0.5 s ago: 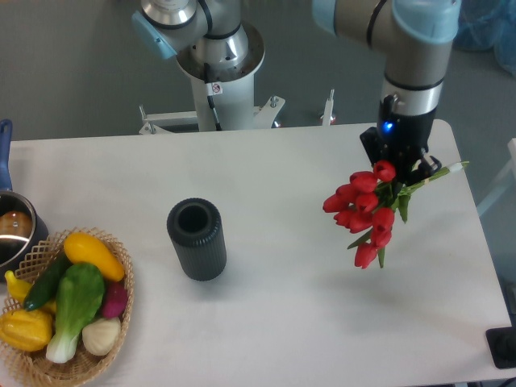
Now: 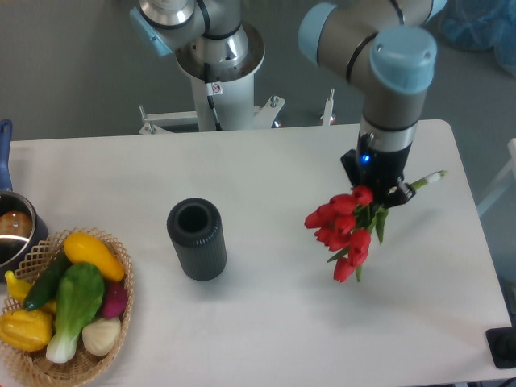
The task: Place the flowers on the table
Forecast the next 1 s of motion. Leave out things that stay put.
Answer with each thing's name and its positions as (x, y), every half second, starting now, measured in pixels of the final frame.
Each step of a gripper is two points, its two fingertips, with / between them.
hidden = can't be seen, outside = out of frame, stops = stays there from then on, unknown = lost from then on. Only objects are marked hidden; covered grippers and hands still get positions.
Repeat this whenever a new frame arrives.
red tulip bouquet: (353, 226) (328, 254) (303, 260)
black robot gripper: (373, 202)/(380, 208) (345, 228)/(352, 234) (324, 228)/(349, 248)

